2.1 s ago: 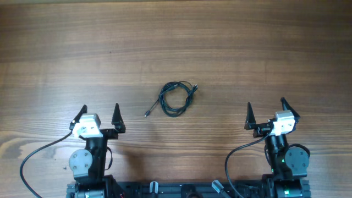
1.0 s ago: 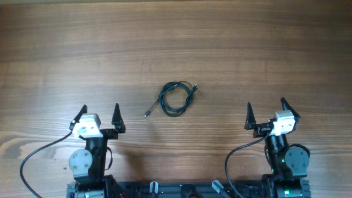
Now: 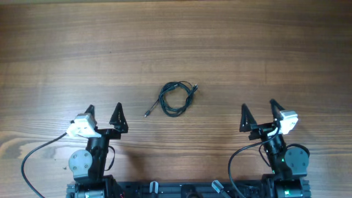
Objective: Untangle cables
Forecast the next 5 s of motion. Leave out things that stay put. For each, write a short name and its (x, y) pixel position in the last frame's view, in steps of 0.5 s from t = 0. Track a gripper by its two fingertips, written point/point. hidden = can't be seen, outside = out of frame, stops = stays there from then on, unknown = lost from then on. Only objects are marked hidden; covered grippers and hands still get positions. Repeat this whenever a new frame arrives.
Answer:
robot's left gripper: (95, 106)/(120, 104) (117, 107)/(137, 112) (123, 103)/(141, 108) (139, 107)/(151, 115) (154, 115)/(166, 117) (167, 121)/(180, 125) (143, 98)/(164, 93) (142, 92)/(161, 86) (150, 91)/(167, 88) (162, 96)/(177, 97) (160, 94)/(174, 95)
robot's right gripper: (243, 105)/(269, 101) (232, 113)/(253, 105) (232, 95)/(255, 87) (215, 95)/(227, 88) (215, 118)/(237, 118) (224, 116)/(236, 117) (210, 102)/(234, 101) (189, 96)/(213, 92) (194, 100)/(218, 98) (197, 106)/(221, 104) (198, 108)/(223, 107)

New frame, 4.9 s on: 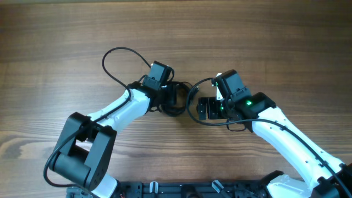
thick black cable: (177, 99) (178, 100) (180, 101) (181, 83) (171, 87) (184, 107) (184, 107) (184, 107) (184, 107) (183, 107) (191, 107)
black USB cable: (175, 100) (177, 101) (179, 102) (179, 85) (170, 91) (186, 109) (186, 109) (186, 109) (186, 109) (185, 108) (192, 110)
thin black cable: (177, 98) (179, 99) (181, 100) (181, 84) (171, 92) (184, 108) (184, 108) (184, 108) (184, 108) (183, 107) (191, 107)
robot's left gripper: (161, 94)/(176, 95) (160, 94)/(173, 94) (168, 96)/(168, 96) (167, 76)/(168, 77) (164, 58)/(165, 58) (148, 69)/(174, 70) (134, 82)/(159, 78) (126, 87)/(151, 80) (127, 85)/(152, 79) (129, 83)/(154, 77) (132, 82)/(157, 77)
robot's right gripper: (198, 108)/(223, 107) (198, 109)/(223, 108) (198, 108)/(223, 107) (195, 104)/(219, 101) (189, 104)/(212, 98) (180, 108)/(199, 97) (178, 118)/(199, 114) (174, 132)/(193, 118) (168, 125)/(186, 111) (169, 119)/(182, 111) (179, 111)/(179, 111)

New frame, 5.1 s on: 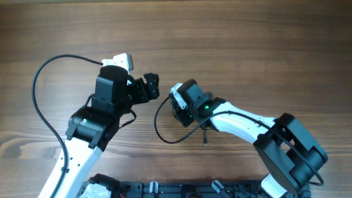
thick black cable: (193, 107) (197, 105) (193, 108) (193, 109) (193, 109) (193, 109) (193, 109) (197, 110) (191, 93) (183, 66) (191, 62)
black USB cable: (194, 111) (198, 109) (194, 112) (194, 113) (194, 113) (194, 113) (194, 113) (198, 113) (192, 96) (182, 70) (189, 67)
thin black cable: (193, 107) (197, 105) (193, 108) (193, 109) (193, 109) (193, 109) (193, 109) (197, 110) (190, 94) (179, 70) (186, 68)
robot's left gripper: (132, 82)/(158, 77) (132, 82)/(158, 77) (132, 82)/(158, 78) (131, 82)/(156, 77) (125, 81)/(150, 75) (125, 82)/(150, 76) (124, 84)/(150, 78) (124, 84)/(150, 79) (126, 87)/(152, 81) (140, 84)/(165, 81) (154, 61)/(175, 68)
robot's right gripper: (182, 110)/(182, 110) (189, 108)/(201, 101) (180, 111)/(196, 102) (171, 100)/(188, 96) (173, 99)/(190, 99) (176, 102)/(187, 103) (179, 104)/(187, 105) (183, 105)/(183, 105) (183, 96)/(184, 96) (186, 52)/(186, 52) (189, 60)/(189, 60)

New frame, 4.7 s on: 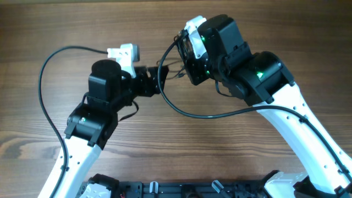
thick black cable: (184, 61) (196, 64) (209, 64) (239, 50) (250, 45) (243, 51) (236, 57) (235, 59) (219, 69) (206, 66) (163, 84)
black USB cable: (182, 65) (193, 69) (206, 70) (234, 56) (245, 49) (238, 54) (231, 58) (227, 61) (186, 85) (168, 99) (161, 108)
thin black cable: (179, 65) (191, 70) (202, 75) (229, 61) (240, 51) (233, 53) (226, 56) (221, 58) (172, 60) (140, 62) (129, 79)
robot's left gripper: (147, 68)/(167, 68) (166, 65)/(185, 76) (192, 79)/(200, 88) (197, 111)/(197, 111) (205, 94)/(206, 100) (198, 52)/(211, 75) (202, 53)/(211, 67) (215, 64)/(215, 64) (144, 42)/(144, 42) (98, 44)/(98, 44) (99, 46)/(99, 46)
robot's right gripper: (188, 57)/(188, 57) (199, 62)/(200, 62) (214, 64)/(214, 64) (253, 43)/(254, 43) (261, 41)/(262, 41) (244, 47)/(245, 47) (242, 51)/(242, 51) (241, 54)/(241, 54) (274, 56)/(275, 56) (262, 47)/(271, 48) (200, 65)/(228, 50)

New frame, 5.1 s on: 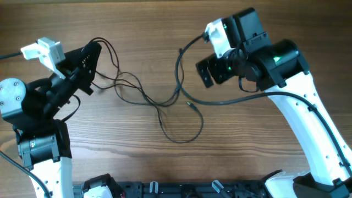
thick black cable: (154, 88) (155, 88) (155, 88) (155, 88) (155, 88) (155, 88) (155, 88) (165, 71) (190, 66) (230, 60) (270, 55)
black USB cable: (159, 110) (157, 109) (162, 110) (162, 110) (162, 110) (162, 110) (163, 110) (165, 80) (187, 85) (188, 94) (189, 104)
thin black cable: (127, 83) (118, 77) (115, 102) (114, 92) (114, 92) (114, 92) (114, 92) (149, 74) (179, 88) (177, 94) (175, 101)
robot's left gripper: (99, 46)/(99, 46) (89, 42)/(90, 42) (112, 69)/(120, 61) (88, 85)/(109, 73) (86, 81)/(107, 70) (87, 79)/(108, 69) (87, 80)/(108, 69) (88, 82)/(109, 72) (128, 80)/(144, 84) (161, 75)/(179, 89) (169, 84)/(186, 97)
robot's right gripper: (198, 72)/(225, 55) (188, 94)/(204, 70) (175, 120)/(189, 98) (156, 121)/(172, 102) (148, 127)/(164, 109) (150, 126)/(163, 114) (157, 120)/(158, 120) (159, 45)/(160, 45) (186, 39)/(187, 38) (187, 60)/(188, 60) outside

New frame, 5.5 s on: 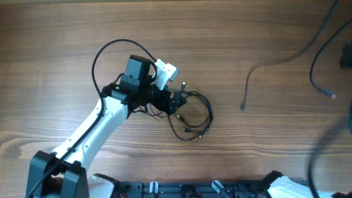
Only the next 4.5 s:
thick black cable: (311, 50) (313, 19) (350, 66) (349, 78) (348, 83) stops
robot's left gripper: (169, 89)/(186, 102) (177, 100)/(193, 115) (182, 113)/(198, 129) (182, 113)/(198, 129) (185, 107)/(202, 123) (141, 79)/(160, 71) (97, 101)/(116, 87) (88, 91)/(115, 82) (54, 98)/(82, 80) (58, 101)/(86, 84)
robot's right gripper: outside outside outside outside outside (256, 37)/(279, 45) (190, 79)/(209, 68) (163, 120)/(175, 99) (141, 132)/(150, 108) (144, 117)/(147, 113)

